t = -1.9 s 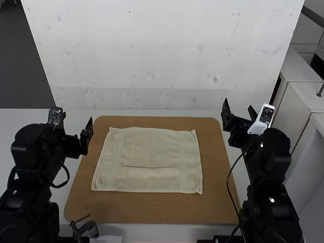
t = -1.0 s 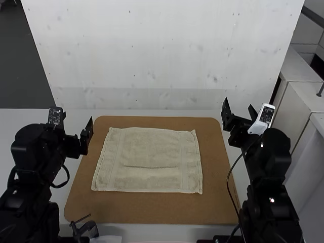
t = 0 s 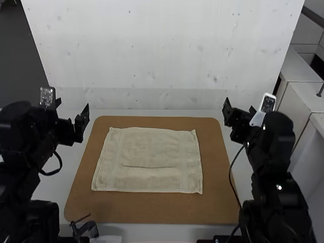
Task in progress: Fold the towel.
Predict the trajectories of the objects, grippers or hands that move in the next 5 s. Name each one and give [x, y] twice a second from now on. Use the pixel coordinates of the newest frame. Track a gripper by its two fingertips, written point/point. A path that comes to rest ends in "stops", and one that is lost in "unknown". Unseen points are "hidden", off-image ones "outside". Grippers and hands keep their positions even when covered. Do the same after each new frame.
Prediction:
beige towel: [149, 160] [149, 160] [149, 160] [149, 160] [149, 160] [149, 160] [149, 160] [152, 155] [155, 149] [158, 146] [159, 153]
left gripper: [88, 103]/[61, 98] [101, 106]/[77, 100] [105, 108]/[82, 102] [105, 109]/[83, 103] [114, 118]/[91, 114] [116, 136]/[98, 134] [113, 133]/[111, 132] [112, 134]/[110, 133] [112, 135]/[109, 134] [111, 139]/[108, 138] [110, 153]/[108, 152]
right gripper: [227, 97]/[251, 105] [199, 116]/[221, 119] [187, 130]/[207, 131] [188, 137]/[197, 136] [190, 138]/[193, 137] [190, 138]/[193, 137] [190, 138]/[194, 137] [194, 134]/[197, 134] [197, 131]/[200, 131] [201, 131]/[204, 131] [206, 145]/[209, 145]

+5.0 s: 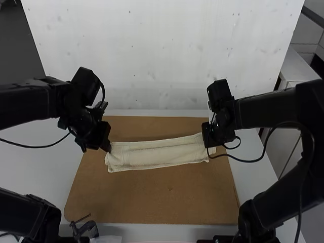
beige towel: [159, 153] [160, 159] [160, 159] [159, 159] [159, 159] [173, 158] [196, 155] [196, 153] [188, 153] [181, 153] [179, 153]
left gripper: [110, 153]/[108, 152] [108, 155]/[104, 153] [111, 147]/[97, 145] [106, 132]/[87, 128] [103, 120]/[83, 116] [104, 117]/[84, 113] [104, 116]/[84, 113] [103, 115]/[83, 112] [102, 115]/[81, 111] [99, 113]/[78, 109] [98, 112]/[77, 108]
right gripper: [206, 145]/[209, 145] [201, 150]/[205, 150] [198, 146]/[205, 147] [198, 145]/[213, 146] [199, 147]/[208, 146] [213, 149]/[216, 147] [236, 151]/[239, 149] [219, 138]/[222, 136] [187, 136]/[190, 134] [167, 139]/[170, 137] [158, 145]/[161, 143]

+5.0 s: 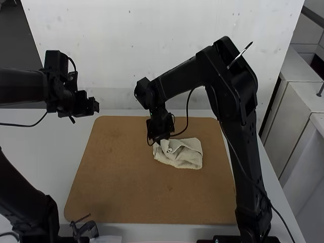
left gripper: [98, 112]/[77, 108] [97, 112]/[77, 108] [97, 111]/[76, 108] [97, 111]/[76, 108] [97, 110]/[76, 107] [97, 110]/[76, 106] [95, 98]/[71, 94] [86, 83]/[59, 81] [84, 92]/[57, 90] [77, 90]/[48, 89] [83, 102]/[56, 100]
right gripper: [158, 145]/[161, 143] [161, 140]/[170, 140] [158, 145]/[168, 145] [153, 147]/[163, 146] [153, 136]/[166, 135] [197, 101]/[216, 107] [226, 98]/[248, 103] [234, 103]/[258, 110] [233, 102]/[258, 110] [232, 104]/[259, 112] [230, 111]/[256, 118]

